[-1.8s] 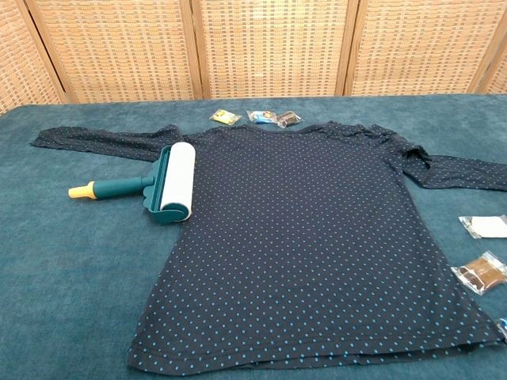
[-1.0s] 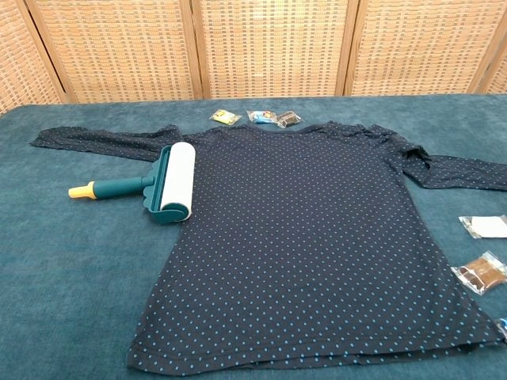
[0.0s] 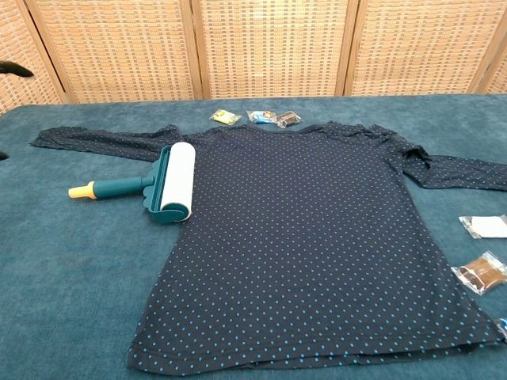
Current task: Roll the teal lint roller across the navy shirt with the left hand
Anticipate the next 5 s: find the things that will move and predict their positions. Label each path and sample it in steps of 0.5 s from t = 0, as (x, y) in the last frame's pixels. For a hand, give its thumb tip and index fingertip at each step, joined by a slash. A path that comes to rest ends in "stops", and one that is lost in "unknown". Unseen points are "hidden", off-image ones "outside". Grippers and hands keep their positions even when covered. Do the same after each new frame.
teal lint roller: (151, 185) (151, 185) (151, 185) (151, 185) (151, 185) (151, 186) (152, 186) (152, 173) (151, 156) (168, 157) (184, 177)
left robot hand: (8, 157)/(33, 75) (64, 144)/(73, 130) (87, 162)/(92, 147) (107, 180)/(110, 163) (116, 190)/(120, 173) (124, 198)/(126, 178) (128, 202)/(131, 180) (123, 186)/(131, 165) (120, 162)/(129, 143) (136, 156)/(145, 139) (151, 173)/(160, 157)

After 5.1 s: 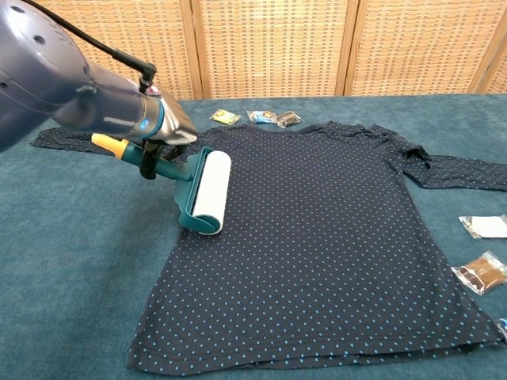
teal lint roller: (187, 181) (208, 187) (242, 192) (233, 194) (198, 192) (227, 196) (258, 186) (224, 169) (155, 165) (126, 177) (122, 188)
left robot hand: (154, 177)/(162, 161) (175, 186)/(185, 169) (204, 192)/(218, 173) (195, 195)/(210, 175) (163, 192)/(175, 174) (191, 198)/(204, 179) (222, 191)/(234, 171) (192, 177)/(202, 156) (126, 162)/(147, 137) (90, 147)/(125, 112) (45, 140)/(65, 91)

